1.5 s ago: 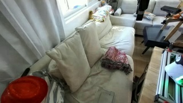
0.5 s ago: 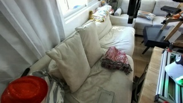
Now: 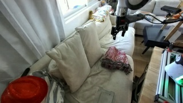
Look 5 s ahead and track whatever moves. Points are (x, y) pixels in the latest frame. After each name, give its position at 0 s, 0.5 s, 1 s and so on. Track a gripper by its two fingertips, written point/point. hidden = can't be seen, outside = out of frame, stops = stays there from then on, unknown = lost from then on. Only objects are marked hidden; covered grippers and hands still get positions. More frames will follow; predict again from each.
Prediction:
pink fringed knit cloth: (116, 60) (116, 60) (116, 60) (116, 60) (116, 60) (116, 60) (116, 61) (116, 61) (115, 59) (115, 55) (115, 51)
gripper: (122, 37)/(115, 40) (121, 49)/(113, 51) (120, 49)/(112, 51) (120, 48)/(112, 50) (118, 50)/(110, 51) (116, 55)/(109, 55) (113, 55)/(107, 55) (111, 57)/(107, 57) (111, 52)/(109, 52) (113, 44)/(112, 44) (116, 38)/(115, 38)

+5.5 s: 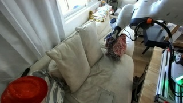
gripper: (118, 34)/(117, 34) (118, 33)/(117, 33) (121, 29)/(120, 29) (125, 25)/(123, 24) (121, 27)/(116, 26) (118, 27)/(113, 26) (115, 25)/(109, 24) (113, 26)/(106, 26) (110, 27)/(104, 26) (105, 28)/(98, 25) (96, 26)/(91, 21)

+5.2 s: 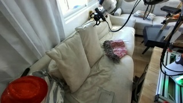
beige throw pillow: (89, 43) (90, 43) (90, 43) (91, 43) (97, 38) (101, 33) (103, 34) (108, 33) (110, 34) (110, 40) (110, 43)
gripper: (94, 26)/(89, 21) (94, 28)/(90, 24) (93, 27)/(92, 26) (95, 26)/(94, 26) (99, 20)/(98, 20) (101, 17)/(101, 17) (103, 19)/(103, 19) (108, 14)/(108, 14) (110, 19)/(110, 19) (107, 28)/(107, 28) (106, 32)/(106, 32)

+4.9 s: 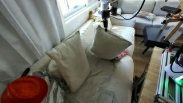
beige throw pillow: (110, 44) (111, 38) (114, 31) (118, 28) (116, 33) (112, 42) (107, 52) (102, 62) (101, 64) stops
gripper: (107, 32)/(106, 32) (108, 26)/(108, 26) (113, 15)/(112, 15) (116, 10)/(115, 10) (112, 20)/(112, 20) (108, 30)/(108, 30) (107, 27)/(106, 28) (111, 18)/(108, 20) (113, 19)/(109, 21) (114, 23)/(110, 24) (118, 34)/(112, 36)

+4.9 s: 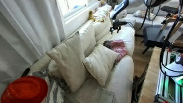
gripper: (118, 33)/(112, 34) (118, 39)/(112, 40) (119, 40)/(113, 41) (121, 49)/(115, 49) (118, 48)/(112, 47) (116, 49)/(111, 48) (121, 49)/(115, 48) (125, 53)/(120, 51) (124, 55)/(120, 53) (122, 55)/(120, 54) (121, 55)/(121, 55)

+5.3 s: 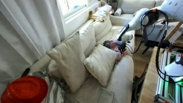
pink fringed knit cloth: (116, 50) (116, 49) (116, 47) (116, 47) (116, 47) (116, 47) (116, 47) (116, 47) (116, 47) (116, 46) (115, 45)
gripper: (122, 53)/(121, 53) (123, 47)/(122, 47) (121, 41)/(121, 40) (120, 29)/(120, 28) (116, 39)/(113, 38) (117, 44)/(113, 42) (121, 43)/(115, 41) (125, 46)/(119, 46) (124, 50)/(119, 49) (121, 49)/(119, 49) (119, 45)/(118, 44)

